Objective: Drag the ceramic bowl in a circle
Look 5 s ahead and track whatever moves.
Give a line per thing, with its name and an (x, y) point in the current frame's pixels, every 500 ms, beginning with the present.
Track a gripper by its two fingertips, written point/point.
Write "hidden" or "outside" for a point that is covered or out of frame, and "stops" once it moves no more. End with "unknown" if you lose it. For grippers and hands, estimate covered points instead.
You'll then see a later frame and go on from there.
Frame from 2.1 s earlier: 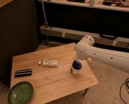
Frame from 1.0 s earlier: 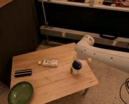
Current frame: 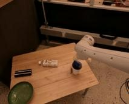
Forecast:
robot's right gripper: (88, 61)/(74, 59) (88, 61)/(74, 59) (88, 61)/(74, 59) (80, 62)/(66, 65) (65, 69)/(51, 78) (48, 72)/(36, 81) (46, 75)/(35, 82) (45, 78)/(33, 86) (45, 78)/(33, 86) (38, 76)/(29, 85) (36, 77)/(26, 82)

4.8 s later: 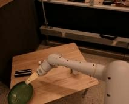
green ceramic bowl: (21, 94) (21, 94) (21, 94) (21, 94) (22, 91) (25, 89) (26, 89) (26, 89) (26, 89) (26, 89) (27, 87)
robot's right gripper: (37, 76)/(27, 83) (36, 78)/(26, 83) (34, 80)/(24, 85) (31, 82)/(27, 85) (33, 81)/(26, 86) (33, 80)/(23, 86) (32, 78)/(21, 85) (38, 77)/(28, 83) (40, 77)/(31, 82) (38, 78)/(31, 82) (38, 79)/(31, 82)

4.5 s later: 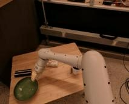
green ceramic bowl: (26, 89) (27, 87) (27, 85) (28, 83) (41, 83) (49, 86) (45, 90) (34, 84) (33, 73) (38, 70) (47, 77)
robot's right gripper: (38, 78)/(31, 82) (38, 79)/(31, 82) (33, 80)/(31, 82) (40, 74)/(39, 74) (54, 75)/(53, 75) (61, 82)/(60, 82) (53, 84)/(53, 84) (41, 75)/(40, 75) (41, 64)/(40, 64) (48, 65)/(47, 65) (59, 73)/(58, 74)

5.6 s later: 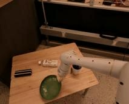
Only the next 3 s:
green ceramic bowl: (51, 87) (41, 84) (32, 81) (31, 77) (37, 79) (44, 83) (48, 86)
robot's right gripper: (58, 82)/(58, 82) (46, 80)/(45, 80) (37, 74)/(36, 74) (39, 70)/(38, 70) (50, 72)/(49, 72) (58, 79)/(58, 79) (54, 81)/(53, 82)

